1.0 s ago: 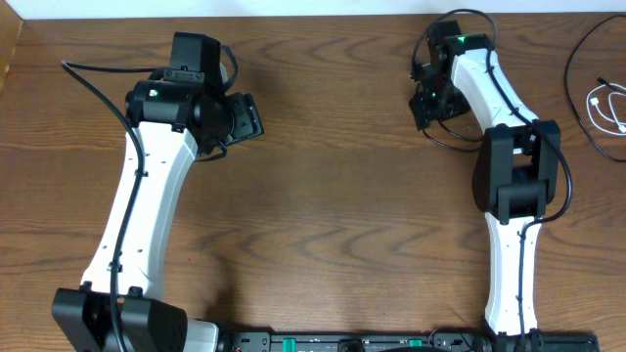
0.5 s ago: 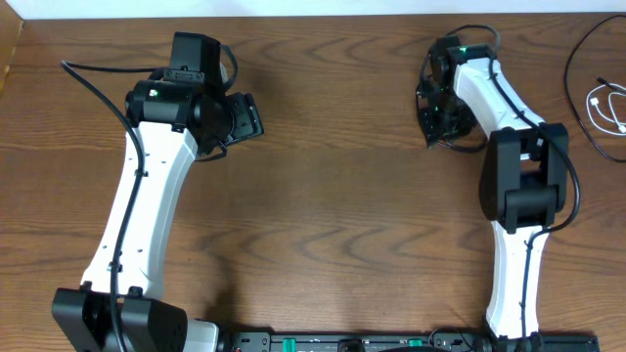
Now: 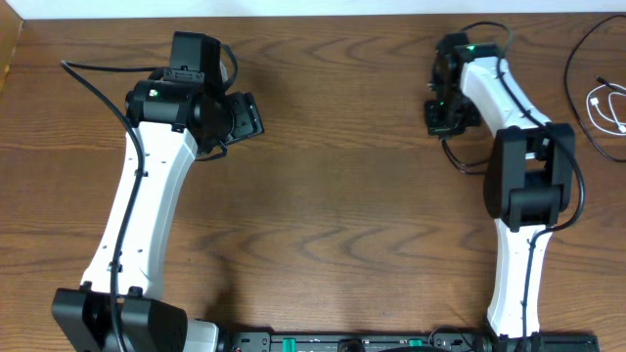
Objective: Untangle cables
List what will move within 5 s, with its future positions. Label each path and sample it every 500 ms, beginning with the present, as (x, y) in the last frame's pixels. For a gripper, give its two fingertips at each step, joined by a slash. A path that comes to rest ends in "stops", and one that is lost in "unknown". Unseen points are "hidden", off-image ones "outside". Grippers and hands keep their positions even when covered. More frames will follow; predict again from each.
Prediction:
coiled black cable: (472, 147) (539, 151) (610, 156) (608, 161) stops
robot's right gripper: (446, 136)/(446, 136) (558, 137)/(558, 137) (611, 138)/(611, 138) outside outside outside (615, 249)/outside (601, 194)/outside (527, 168)/(589, 175) (511, 179)/(572, 187) (487, 187)/(544, 191)

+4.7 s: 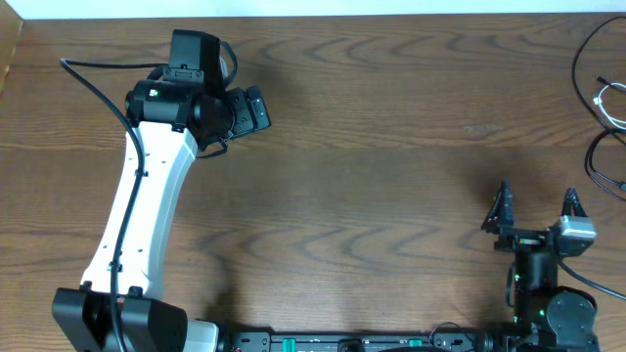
robot's left gripper: (217, 131)/(264, 115) (217, 131)/(264, 115) (217, 131)/(264, 115) (217, 131)/(264, 115) (204, 124)/(254, 107) (135, 152)/(197, 134) (136, 132)/(193, 120) (169, 179)/(218, 172) (170, 200)/(215, 188) (171, 206)/(216, 193) (171, 206)/(216, 193)
robot's right gripper: (503, 182)/(563, 188) (480, 193)/(535, 196) stops

